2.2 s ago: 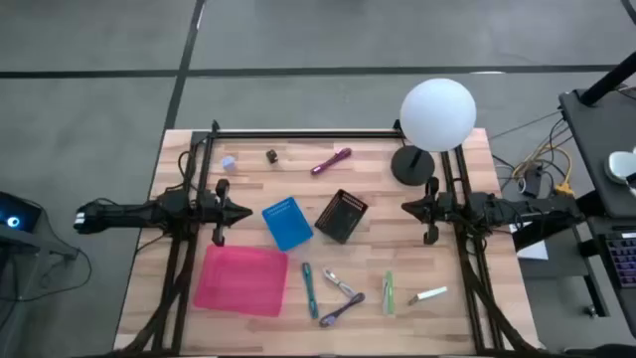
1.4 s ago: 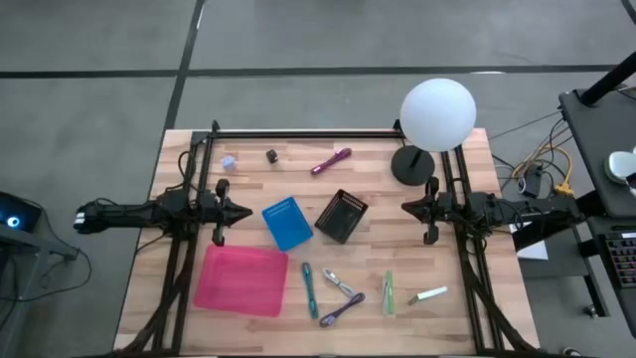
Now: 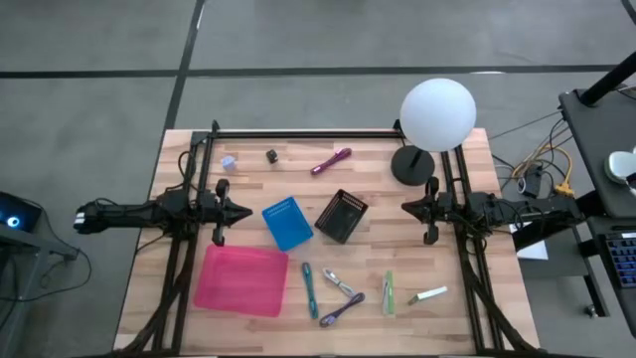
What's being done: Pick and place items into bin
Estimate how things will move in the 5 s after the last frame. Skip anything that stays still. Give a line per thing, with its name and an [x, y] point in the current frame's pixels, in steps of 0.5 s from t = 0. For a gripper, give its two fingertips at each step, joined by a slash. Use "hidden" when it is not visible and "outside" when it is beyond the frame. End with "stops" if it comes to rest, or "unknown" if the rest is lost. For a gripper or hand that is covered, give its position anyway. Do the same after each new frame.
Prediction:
robot's left gripper: [254, 214]/[254, 214] [254, 214]/[254, 214] [254, 214]/[254, 214] [254, 214]/[254, 214] [240, 199]/[240, 199] [226, 176]/[224, 183] [249, 156]/[250, 167] [280, 159]/[285, 171] [287, 163]/[294, 174] stops
robot's right gripper: [400, 206]/[400, 206] [400, 206]/[400, 206] [400, 206]/[400, 206] [411, 194]/[411, 194] [413, 182]/[413, 182] [417, 172]/[417, 172] [417, 172]/[417, 172] [416, 173]/[416, 173] [416, 174]/[416, 174] [413, 184]/[413, 184] [392, 184]/[394, 176]

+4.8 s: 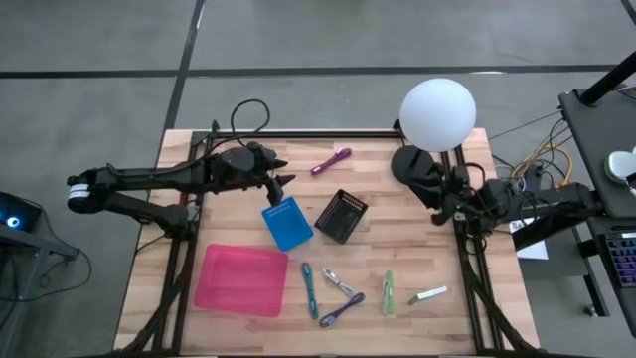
robot's left gripper: [288, 163]/[295, 174] [283, 166]/[290, 177] [253, 154]/[262, 161] [230, 160]/[240, 166] [227, 153]/[235, 161] [222, 149]/[233, 162] [220, 153]/[232, 167] [221, 157]/[232, 171] [223, 159]/[231, 169] [226, 161]/[230, 166] [234, 165]/[238, 170]
robot's right gripper: [405, 183]/[405, 178] [376, 189]/[379, 178] [356, 198]/[360, 188] [350, 201]/[354, 191] stops

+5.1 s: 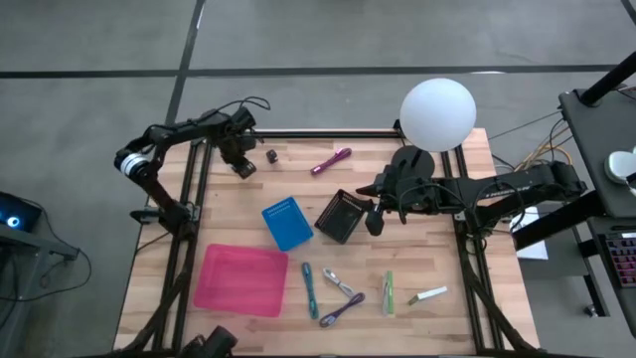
lavender charger plug: hidden [267, 156] [279, 153] [298, 160] [322, 165] [334, 167] [339, 168] [339, 168] [340, 169] [341, 168] [344, 178]
robot's left gripper: [239, 166]/[242, 170] [265, 155]/[266, 158] [279, 150]/[278, 155] [300, 159]/[299, 164] [324, 164]/[322, 170] [337, 166]/[335, 172] [341, 166]/[339, 172] [342, 168]/[339, 175] [342, 168]/[340, 175] [342, 167]/[340, 176] [338, 165]/[334, 177]
robot's right gripper: [351, 201]/[354, 193] [351, 201]/[354, 193] [344, 186]/[348, 178] [342, 179]/[349, 168] [342, 176]/[348, 163] [342, 177]/[348, 163] [342, 177]/[348, 163] [342, 175]/[348, 162] [342, 174]/[347, 164] [343, 172]/[346, 166] [347, 181]/[350, 175]

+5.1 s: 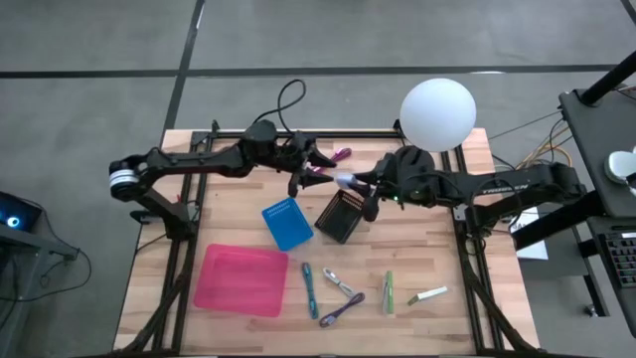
lavender charger plug: [345, 180] [345, 199] [346, 209] [348, 210] [350, 213] hidden hidden hidden hidden hidden hidden
robot's left gripper: [336, 166]/[333, 177] [334, 167]/[331, 179] [331, 172]/[329, 183] [331, 173]/[329, 184] [325, 164]/[325, 174] [285, 137]/[293, 145] [269, 139]/[278, 145] [266, 146]/[279, 156] [266, 153]/[278, 164] [267, 151]/[279, 162] [268, 153]/[276, 159]
robot's right gripper: [348, 184]/[351, 178] [341, 206]/[344, 202] [348, 209]/[351, 204] [348, 207]/[353, 199] [347, 206]/[351, 199] [340, 201]/[344, 195] [334, 197]/[338, 190] stops

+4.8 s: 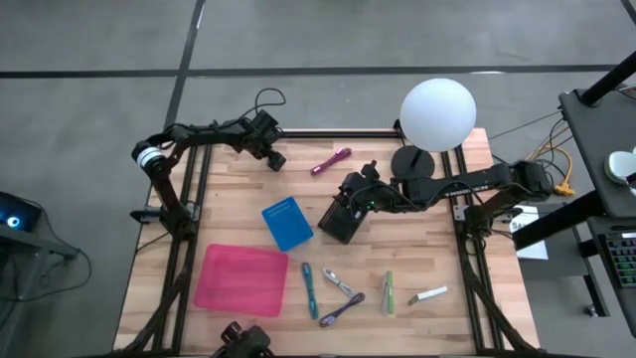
black charger plug: hidden hidden [294, 156] [305, 135] [313, 141] [319, 146] [322, 150] stops
robot's left gripper: [267, 152]/[277, 160] [271, 154]/[276, 159] [293, 153]/[296, 156] [303, 132]/[303, 135] [312, 139]/[311, 142] [318, 143]/[316, 146] [321, 148]/[320, 152] stops
robot's right gripper: [334, 197]/[338, 190] [333, 197]/[338, 190] [324, 197]/[327, 189] [323, 179]/[327, 165] [321, 168]/[329, 147] [320, 163]/[329, 143] stops

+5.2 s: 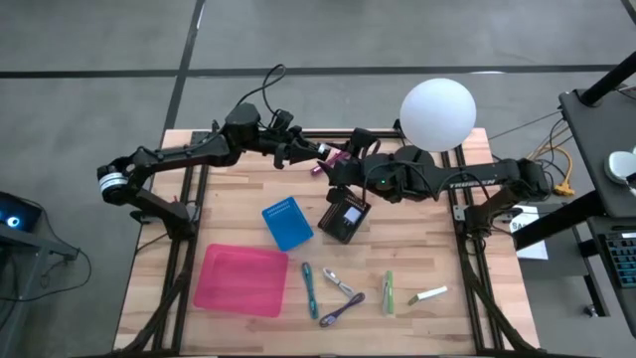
black charger plug: [324, 151] [324, 150] hidden hidden [343, 210] stops
robot's left gripper: [322, 149]/[321, 153] [322, 149]/[321, 153] [323, 146]/[320, 154] [321, 141]/[318, 148] [320, 140]/[318, 147] [320, 140]/[318, 148] [320, 143]/[318, 149] [319, 139]/[320, 146] [315, 150]/[323, 157] [308, 165]/[317, 174] [309, 161]/[318, 171]
robot's right gripper: [318, 161]/[325, 144] [320, 157]/[324, 147] [325, 161]/[329, 152] [341, 188]/[345, 179] [347, 215]/[349, 207] [349, 218]/[351, 210] [349, 215]/[353, 206] [349, 215]/[353, 205] [350, 203]/[355, 196] [354, 195]/[359, 189] [354, 195]/[358, 189]

